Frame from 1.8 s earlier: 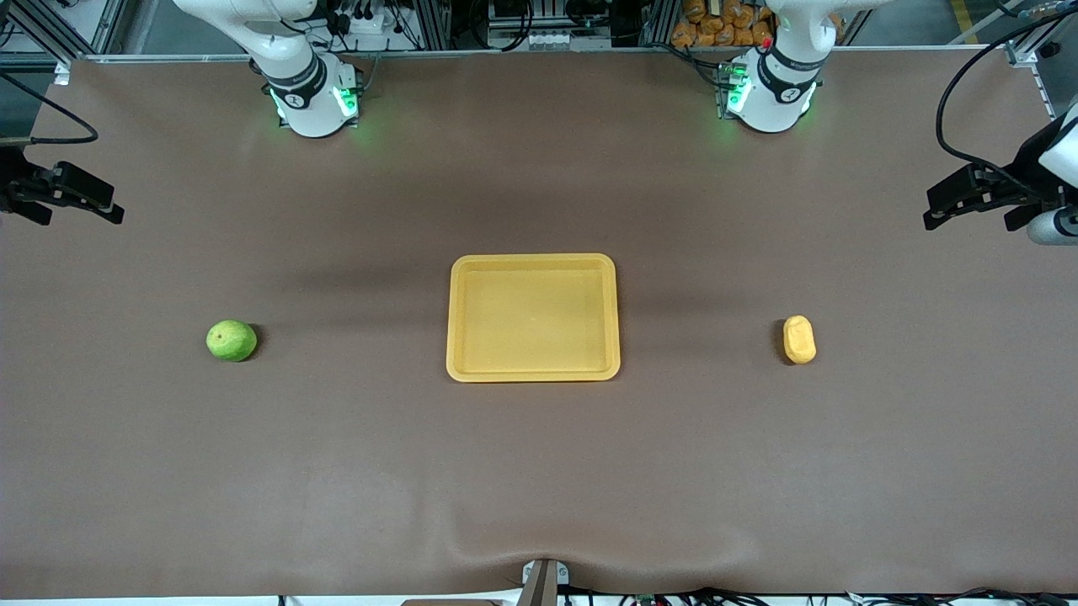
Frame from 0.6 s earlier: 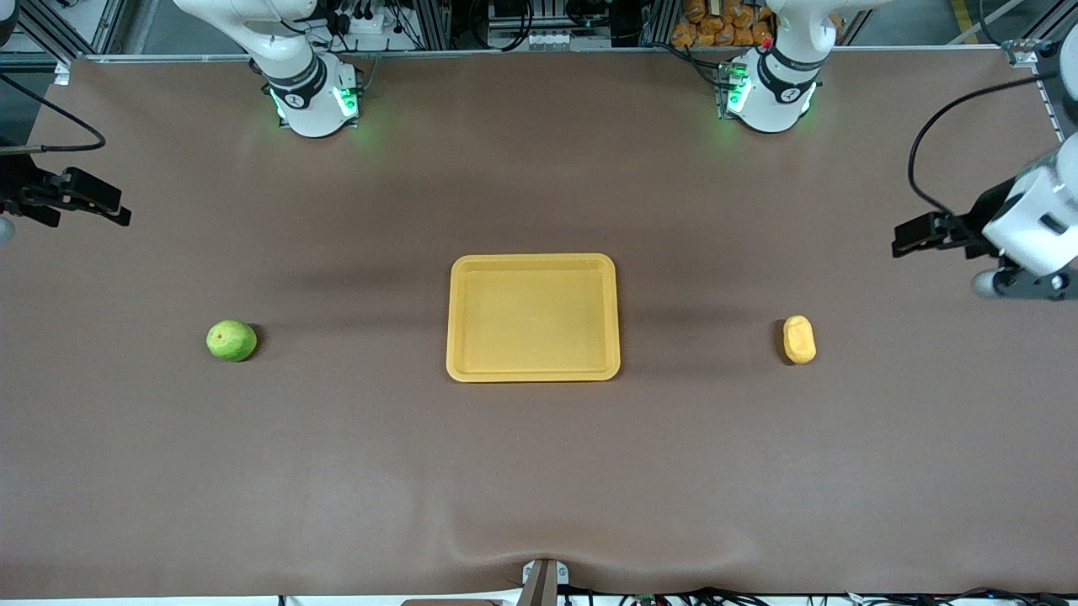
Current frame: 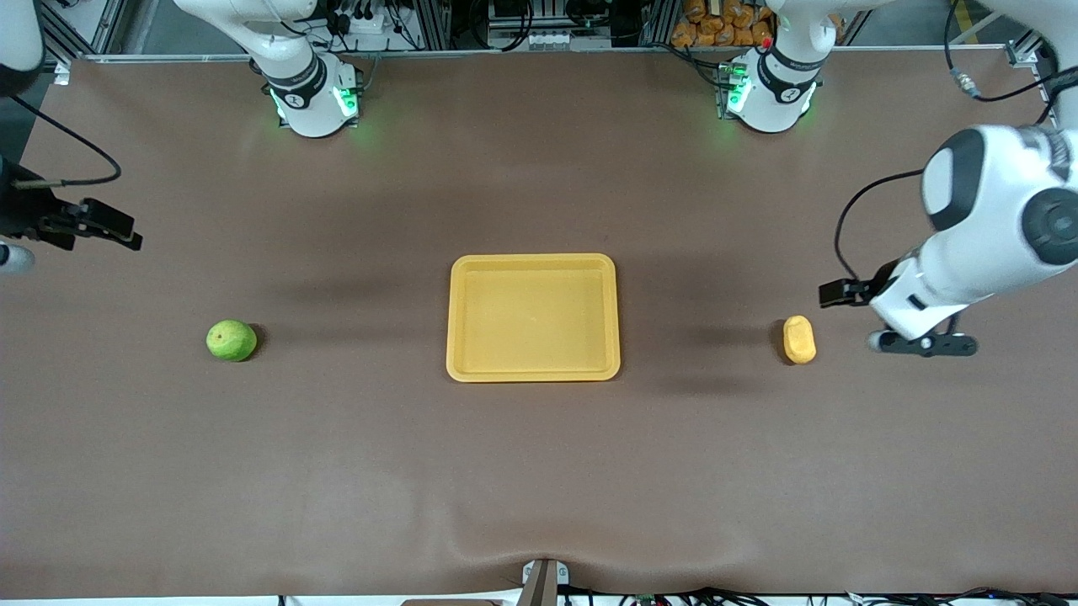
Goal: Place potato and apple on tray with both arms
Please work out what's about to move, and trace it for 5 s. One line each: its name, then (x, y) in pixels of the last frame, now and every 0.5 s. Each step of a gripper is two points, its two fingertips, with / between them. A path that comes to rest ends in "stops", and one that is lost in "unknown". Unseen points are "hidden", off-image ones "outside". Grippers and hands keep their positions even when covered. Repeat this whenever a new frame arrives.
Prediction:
green apple: (231, 340) (231, 340) (231, 340) (231, 340) (231, 340) (231, 340) (230, 339) (229, 339) (234, 344) (242, 354) (258, 363)
yellow potato: (798, 338) (798, 338) (798, 338) (753, 328) (707, 317) (661, 307) (636, 308) (611, 310) (599, 312) stops
robot's left gripper: (829, 308)/(885, 310) (788, 337)/(835, 335) (776, 347)/(818, 343) (782, 347)/(809, 345) (756, 344)/(781, 343) (658, 322)/(684, 318) (600, 305)/(626, 302) (585, 304)/(610, 301) (585, 311)/(610, 309) (586, 318)/(611, 317) (578, 336)/(624, 332)
robot's right gripper: (75, 244)/(137, 244) (107, 275)/(164, 275) (143, 300)/(195, 301) (159, 321)/(208, 323) (176, 344)/(223, 344) (188, 349)/(233, 350) (195, 345)/(239, 347) (203, 340)/(246, 343) (211, 338)/(247, 340) (201, 349)/(239, 351) (243, 369)/(285, 363)

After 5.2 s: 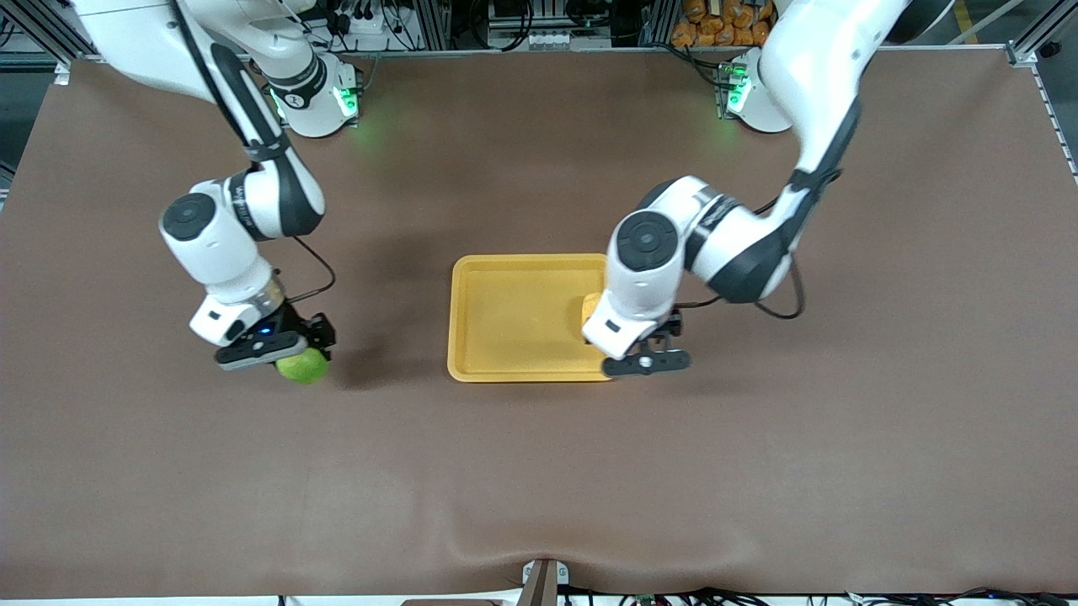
green apple: (302, 360) (364, 325) (406, 307) (433, 309) (461, 312) (481, 313) stops
robot's left gripper: (608, 347)/(660, 341) (713, 345)/(774, 342) (831, 318)/(899, 325) (887, 271)/(959, 277) (916, 244)/(993, 248) (924, 229)/(1003, 232) (927, 229)/(1007, 231) (937, 229)/(1018, 230) (936, 228)/(1016, 230) (945, 229)/(1026, 230) (951, 230)/(1031, 229)
robot's right gripper: (283, 369)/(325, 358) (346, 339)/(382, 313) (399, 327)/(408, 290) (441, 317)/(436, 280) (475, 321)/(468, 284) (481, 329)/(475, 293) (491, 331)/(485, 297) (493, 334)/(486, 297) (492, 337)/(485, 297) (479, 340)/(474, 298) (412, 380)/(417, 335)

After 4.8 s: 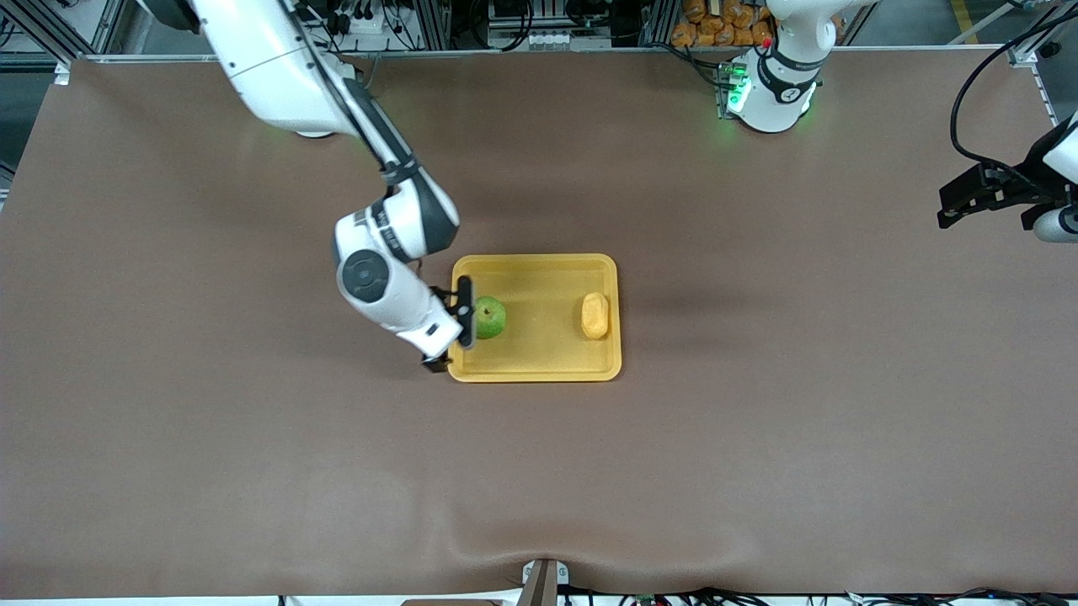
robot's right gripper: (447, 360)/(447, 317) (340, 407)/(359, 362) (192, 398)/(237, 363) (132, 306)/(189, 292) (67, 235)/(133, 238) (68, 218)/(132, 227) (66, 218)/(131, 224) (65, 219)/(130, 225) (52, 219)/(119, 225) (55, 223)/(121, 229) (58, 226)/(124, 232)

